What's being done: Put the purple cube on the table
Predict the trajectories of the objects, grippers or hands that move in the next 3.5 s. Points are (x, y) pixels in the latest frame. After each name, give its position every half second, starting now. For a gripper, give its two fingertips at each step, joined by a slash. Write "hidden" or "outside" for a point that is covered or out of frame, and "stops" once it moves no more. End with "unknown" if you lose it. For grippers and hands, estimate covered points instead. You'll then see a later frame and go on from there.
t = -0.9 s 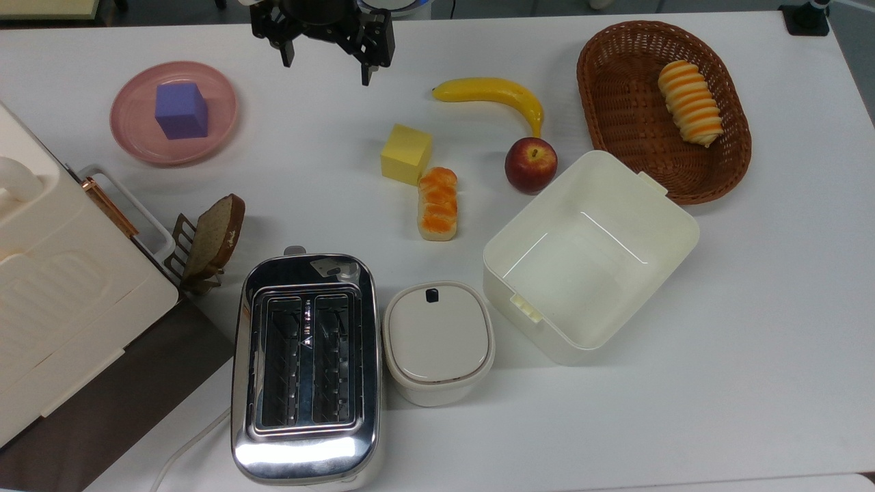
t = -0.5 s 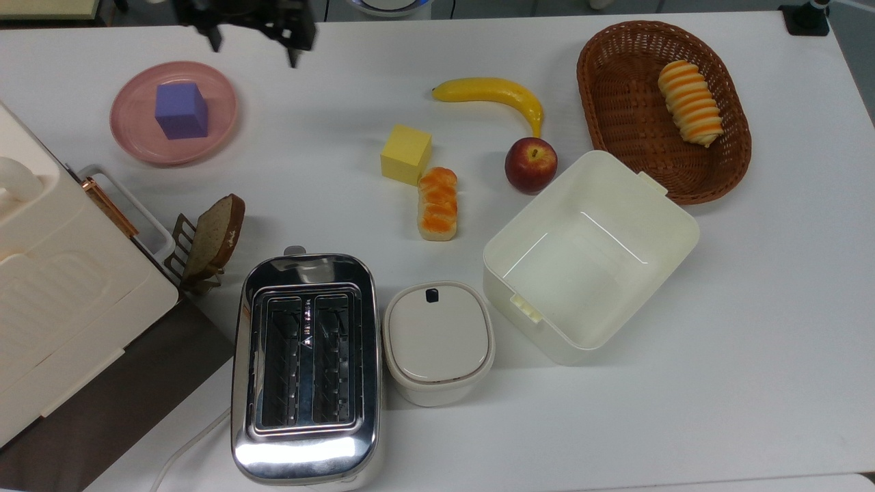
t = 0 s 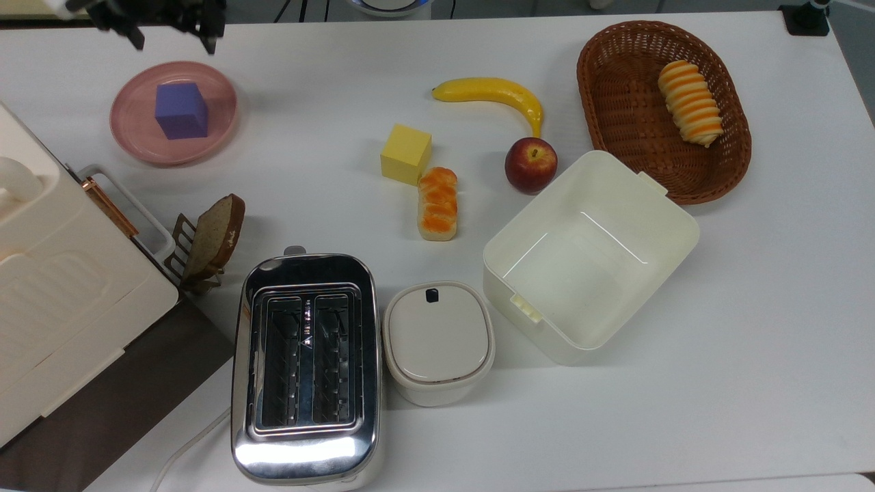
purple cube: (182, 111) (182, 111) (182, 111) (178, 103) (227, 112) (307, 142) (321, 178) (321, 189)
gripper: (144, 45)/(210, 49) (160, 94)/(219, 94) (148, 99)/(205, 94) (160, 104)/(194, 101) (190, 93)/(226, 87) (295, 132)/(330, 127) (288, 145)/(348, 140) (310, 84)/(378, 89)

